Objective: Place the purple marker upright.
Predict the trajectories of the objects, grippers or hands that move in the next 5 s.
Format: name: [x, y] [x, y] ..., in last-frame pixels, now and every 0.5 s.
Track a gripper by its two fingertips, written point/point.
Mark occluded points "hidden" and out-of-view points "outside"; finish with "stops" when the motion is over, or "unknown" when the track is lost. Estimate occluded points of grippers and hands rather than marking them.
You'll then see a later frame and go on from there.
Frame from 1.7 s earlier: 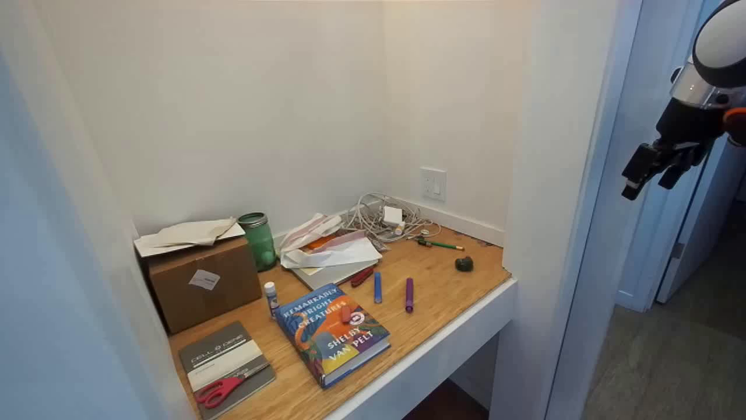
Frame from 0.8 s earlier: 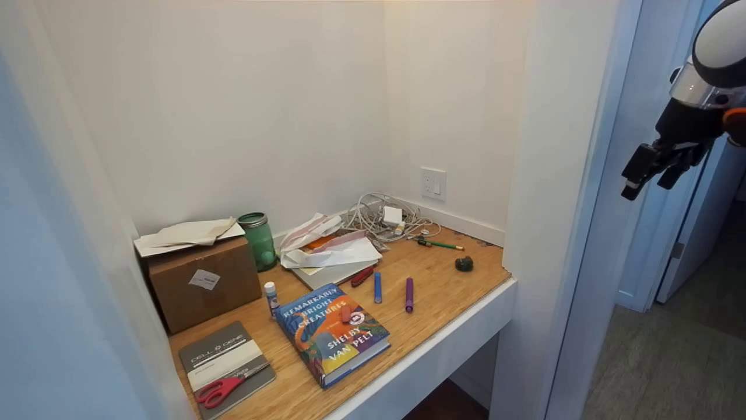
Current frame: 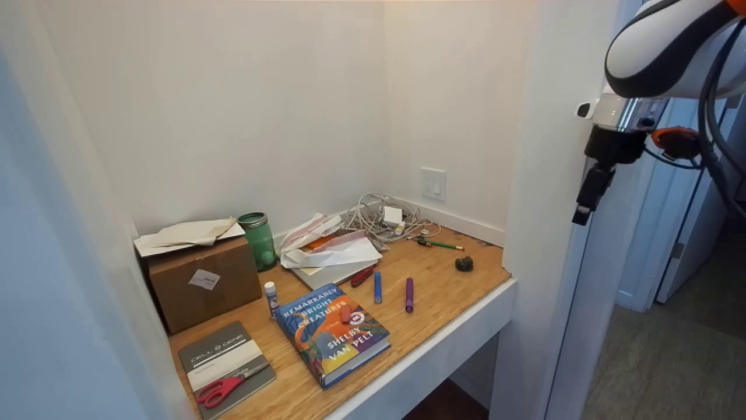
gripper: [589, 209]/[579, 222] [562, 213]/[564, 225] [557, 215]/[559, 225] [526, 215]/[519, 226] [504, 219]/[498, 232] [485, 222]/[492, 235] [473, 224]/[484, 236] [473, 223]/[484, 236] [473, 223]/[484, 236] [462, 225]/[473, 239] [422, 241]/[432, 260]

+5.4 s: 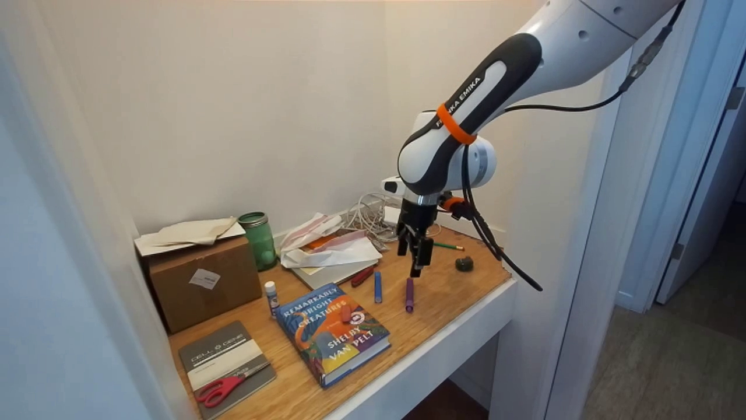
purple marker: [409, 295] [409, 295] [409, 295] [409, 295] [409, 295] [409, 295] [411, 295] [414, 295] [406, 287] [398, 274] [402, 270]
gripper: [402, 255]/[415, 275] [401, 257]/[413, 276] [406, 270]/[424, 288] [404, 277]/[427, 295] [404, 282]/[428, 300] [401, 285]/[424, 303] [403, 291]/[417, 302] [407, 297]/[411, 300] [399, 289]/[403, 293] [391, 274]/[394, 279] [393, 269]/[394, 275]

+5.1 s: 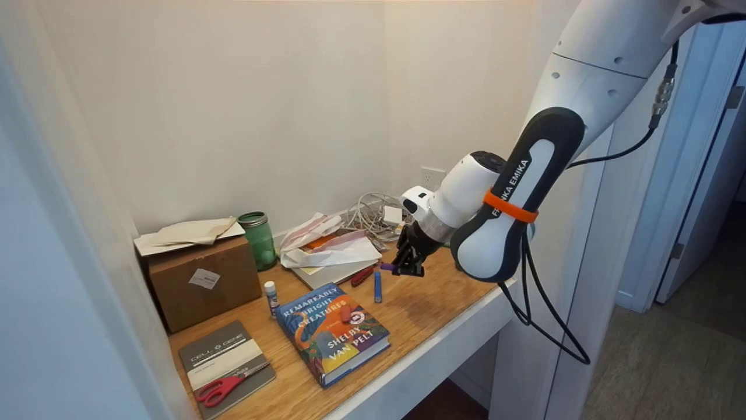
purple marker: [402, 270] [401, 262] [404, 259] [407, 242] [405, 228] [406, 226] [411, 230] [411, 230] [406, 229] [401, 232] [399, 238]
gripper: [394, 267]/[394, 273] [393, 259]/[392, 265] [396, 255]/[395, 261] [407, 238]/[404, 243] [399, 214]/[396, 218] [400, 219]/[396, 223] [408, 224]/[404, 226] [410, 226]/[406, 228] [404, 222]/[400, 224] [401, 227]/[397, 229] [396, 229]/[392, 230]

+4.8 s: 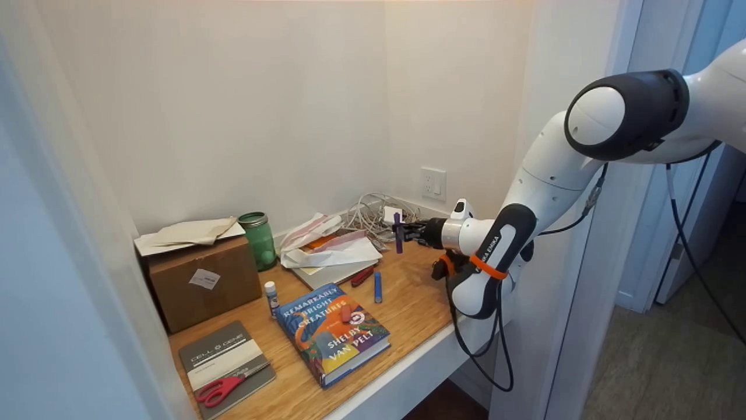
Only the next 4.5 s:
gripper: [397, 227]/[393, 229] [397, 236]/[393, 237] [402, 233]/[389, 237] [401, 224]/[382, 231] [395, 215]/[375, 221] [397, 210]/[376, 215] [389, 196]/[367, 196] [381, 205]/[358, 204] [388, 214]/[363, 213] [395, 216]/[367, 218]

